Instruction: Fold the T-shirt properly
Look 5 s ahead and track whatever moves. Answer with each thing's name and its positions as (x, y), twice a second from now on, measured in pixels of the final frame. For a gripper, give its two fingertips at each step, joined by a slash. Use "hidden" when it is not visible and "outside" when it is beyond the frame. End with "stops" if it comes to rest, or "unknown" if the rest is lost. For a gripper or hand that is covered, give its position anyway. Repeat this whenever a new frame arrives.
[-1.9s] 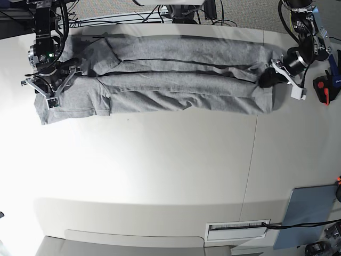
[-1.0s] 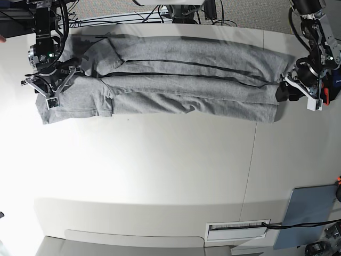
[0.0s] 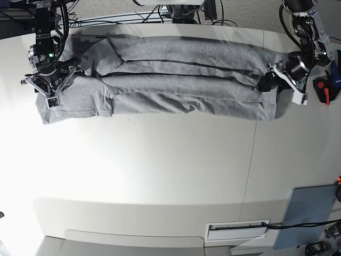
grey printed T-shirt: (157, 77) (161, 78) (165, 79) (154, 78) (140, 77) (132, 76) stops
robot's left gripper: (272, 93)/(261, 92) (269, 96)/(267, 96) (282, 99)/(280, 99) (259, 98)/(257, 97) (182, 86)/(179, 85) (155, 84)/(152, 82) (134, 94)/(120, 83) (173, 107)/(165, 103) (160, 96)/(159, 96) (142, 97)/(141, 97) (129, 112)/(128, 112)
robot's right gripper: (62, 84)/(51, 87) (61, 85)/(50, 87) (55, 105)/(44, 107) (55, 106)/(43, 108) (55, 106)/(43, 108) (55, 106)/(43, 108) (55, 106)/(43, 108) (53, 105)/(41, 107) stops

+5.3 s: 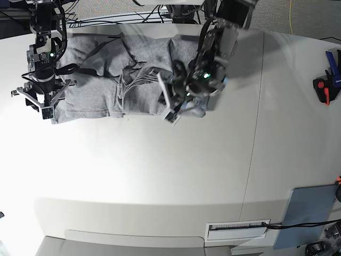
robot's left gripper: (159, 106)/(159, 106) (189, 90)/(188, 90) (180, 88)/(179, 88) (170, 80)/(170, 80) (137, 54)/(137, 53) (181, 104)/(177, 101) (204, 111)/(197, 108) stops
robot's right gripper: (53, 103)/(41, 105) (53, 104)/(41, 105) (53, 104)/(41, 105) (53, 103)/(41, 105) (53, 103)/(41, 105) (38, 98)/(26, 99) (40, 82)/(30, 81) (49, 78)/(29, 78) (62, 77)/(47, 75) (71, 77)/(57, 75) (83, 81)/(69, 81)

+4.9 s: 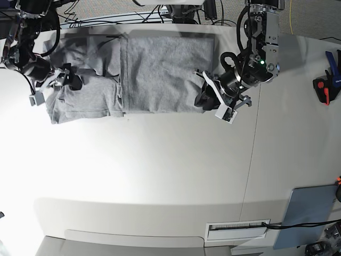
grey printed T-shirt: (129, 75) (131, 75) (141, 78) (169, 76) stops
robot's left gripper: (203, 110)/(197, 107) (204, 107)/(197, 103) (210, 103)/(202, 99) (210, 77)/(203, 73) (207, 76)/(200, 73) (207, 83)/(201, 80) (207, 86)/(201, 83) stops
robot's right gripper: (83, 79)/(69, 79) (78, 80)/(76, 80) (98, 93)/(96, 94) (164, 89)/(162, 90) (193, 79)/(189, 82) (219, 62)/(209, 72) (165, 87)/(153, 94) (150, 85)/(137, 92) (144, 81)/(132, 87) (143, 88)/(143, 88) (159, 86)/(150, 94)

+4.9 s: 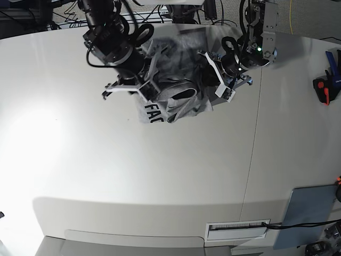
robot's left gripper: (208, 86)/(201, 83) (208, 86)/(201, 83) (208, 86)/(201, 83) (208, 86)/(201, 83) (206, 89)/(200, 86) (206, 90)/(200, 87) (233, 100)/(226, 96) (218, 113)/(211, 108) (182, 114)/(172, 107) (170, 110)/(161, 103) (195, 117)/(193, 116)
robot's right gripper: (157, 85)/(156, 86) (152, 84)/(136, 94) (149, 80)/(134, 88) (147, 80)/(145, 81) (200, 45)/(199, 46) (209, 35)/(203, 45) (177, 70)/(168, 79) (105, 98)/(94, 101) (91, 88)/(81, 89) stops

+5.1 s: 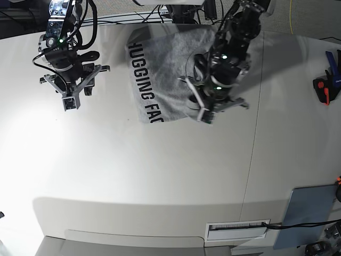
grey printed T-shirt: (177, 75) (179, 75) (180, 75) (179, 79) (180, 95) (182, 107) (186, 107) (185, 109) stops
robot's left gripper: (202, 116)/(201, 115) (241, 103)/(232, 101) (192, 79)/(191, 78) (198, 51)/(198, 51) (215, 103)/(215, 103) (218, 120)/(218, 119) (226, 96)/(226, 95) (232, 107)/(232, 107) (215, 113)/(215, 113) (217, 113)/(217, 113) (238, 116)/(238, 116)
robot's right gripper: (91, 87)/(81, 89) (91, 89)/(81, 90) (121, 112)/(121, 112) (141, 112)/(140, 113) (116, 98)/(115, 98) (117, 116)/(117, 117) (128, 123)/(128, 123) (133, 100)/(133, 101) (138, 79)/(138, 79) (121, 114)/(121, 114) (131, 106)/(131, 106)

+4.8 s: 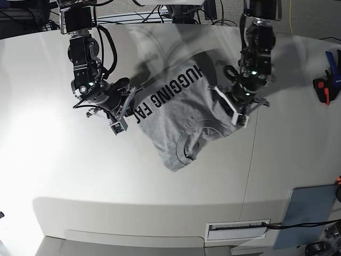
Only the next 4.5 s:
robot's left gripper: (227, 115)/(227, 115) (238, 126)/(237, 126) (216, 134)/(215, 134) (215, 134)/(215, 134) (226, 113)/(226, 113) (248, 78)/(248, 78) (254, 25)/(254, 25) outside outside (222, 6)/(222, 6)
robot's right gripper: (131, 108)/(131, 109) (136, 99)/(136, 99) (142, 83)/(142, 84) (125, 90)/(125, 91) (96, 82)/(96, 82) (67, 65)/(66, 65) (67, 17)/(66, 17) outside outside (101, 2)/(100, 2)

